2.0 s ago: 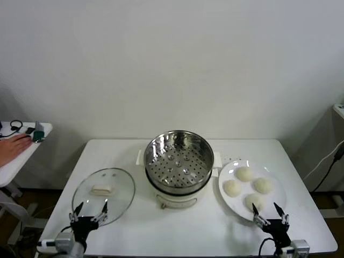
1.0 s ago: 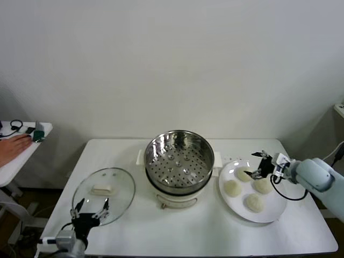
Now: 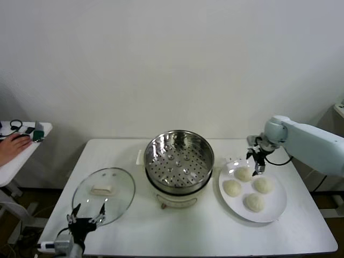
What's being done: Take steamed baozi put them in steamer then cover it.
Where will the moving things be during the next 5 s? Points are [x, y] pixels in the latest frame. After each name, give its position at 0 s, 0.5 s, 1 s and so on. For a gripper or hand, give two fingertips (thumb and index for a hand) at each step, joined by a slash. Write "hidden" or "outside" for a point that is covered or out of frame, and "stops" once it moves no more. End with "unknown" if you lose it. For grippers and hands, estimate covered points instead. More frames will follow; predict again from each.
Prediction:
white baozi: [244, 174] [243, 174] [243, 173] [225, 143] [203, 132] [184, 144] [179, 150] stops
white baozi: [232, 188] [232, 188] [232, 188] [232, 188] [232, 188] [232, 188] [232, 188] [232, 188] [232, 188] [232, 188] [233, 181]
robot's right gripper: [246, 162]/[252, 178] [244, 165]/[249, 179] [243, 162]/[248, 173] [223, 123]/[233, 135] [185, 132]/[200, 139] [174, 144]/[188, 148] [169, 143]/[187, 148] [215, 124]/[232, 138] [236, 167]/[244, 186] [234, 177]/[239, 197] [231, 180]/[234, 195]

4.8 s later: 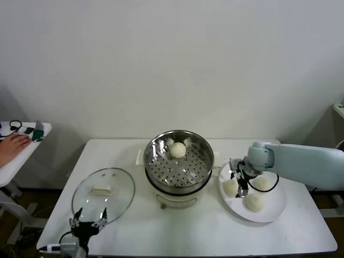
white baozi: [232, 188] [234, 170] [229, 147] [188, 142] [166, 157] [162, 163] stops
white baozi: [255, 202] [255, 202] [255, 202] [255, 202] [255, 202] [255, 202] [255, 202] [255, 202] [255, 202] [255, 201] [251, 178]
robot's right gripper: [232, 179]/[236, 197] [233, 176]/[235, 189] [222, 129]/[225, 144] [175, 140]/[178, 155] [164, 155]/[167, 170] [165, 149]/[169, 168] [221, 148]/[228, 168] [252, 180]/[260, 202] [253, 190]/[260, 211] [252, 192]/[257, 208] [244, 159]/[251, 174]

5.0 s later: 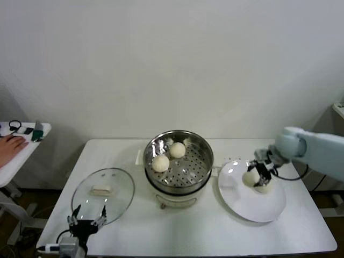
white baozi: [251, 178] [225, 178] [200, 178] [179, 178] stops
white baozi: [263, 185] [263, 185] [263, 185] [263, 185] [263, 185] [263, 185] [263, 185] [262, 185] [259, 174] [230, 160] [201, 149]
human hand: [2, 141]/[13, 135] [2, 141]/[14, 134] [2, 140]/[15, 134] [2, 140]/[16, 133] [3, 140]/[18, 134] [2, 140]/[19, 134] [2, 140]/[19, 133] [3, 140]/[21, 135] outside outside outside
robot's right gripper: [244, 159]/[251, 174] [192, 135]/[208, 148] [177, 170]/[195, 175] [170, 174]/[189, 178] [195, 144]/[214, 155] [255, 148]/[267, 167] [266, 169]/[274, 188] [262, 176]/[268, 192] [258, 167]/[263, 182] [220, 126]/[224, 143] [199, 147]/[204, 163]

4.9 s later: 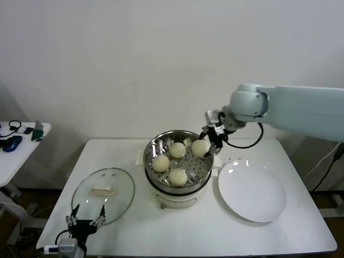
white baozi: [201, 148] [199, 152] [196, 157] [194, 161] stops
robot's left gripper: [79, 204]/[103, 204] [77, 204]/[101, 204] [77, 204]/[101, 203] [79, 202]/[103, 201] [80, 196]/[104, 196] [78, 190]/[103, 192] [64, 181]/[90, 187] [76, 186]/[90, 196] [90, 188]/[98, 198] [96, 179]/[102, 190] [97, 182]/[100, 188]
robot's right gripper: [200, 143]/[205, 159] [197, 152]/[202, 168] [193, 147]/[199, 166] [191, 115]/[189, 134] [225, 103]/[211, 117] [253, 133]/[234, 142] [266, 175]/[246, 179] [271, 190]/[250, 193] [272, 197]/[251, 199] [274, 202]/[252, 203] [272, 203]/[250, 204]

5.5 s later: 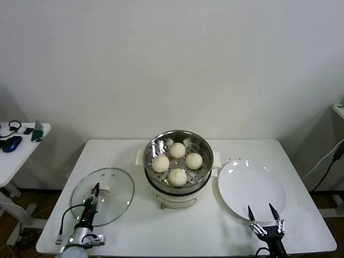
glass lid with cream handle: [102, 197] [92, 188] [103, 170] [136, 158] [170, 154] [180, 155] [179, 157] stops
robot's left gripper: [99, 183]/[100, 184] [90, 174]/[91, 175] [89, 149]/[90, 151] [131, 138]/[132, 140] [171, 135]/[171, 136] [177, 137]/[177, 138] [175, 139]/[175, 140] [173, 142]/[173, 143] [173, 141]/[174, 146] [172, 137]/[176, 151] [117, 143]/[136, 155]
robot's right gripper: [270, 203]/[248, 204] [273, 199]/[251, 201] [274, 200]/[252, 201] [275, 200]/[253, 202] [279, 202]/[256, 203] [279, 203]/[257, 204] [280, 203]/[258, 204] [279, 204]/[257, 204] [278, 203]/[256, 203] [274, 202]/[253, 203] [275, 196]/[253, 197]

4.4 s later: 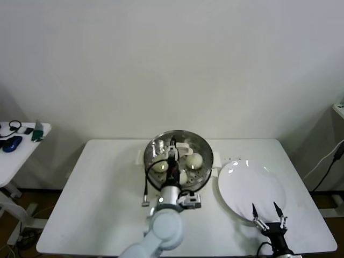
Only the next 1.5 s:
robot's left gripper: [175, 137]/[178, 149] [131, 140]/[147, 154] [103, 164]/[126, 169] [94, 183]/[116, 183]
robot's right gripper: [275, 201]/[253, 202] [275, 198]/[253, 198] [275, 194]/[252, 195] [275, 195]/[253, 195]

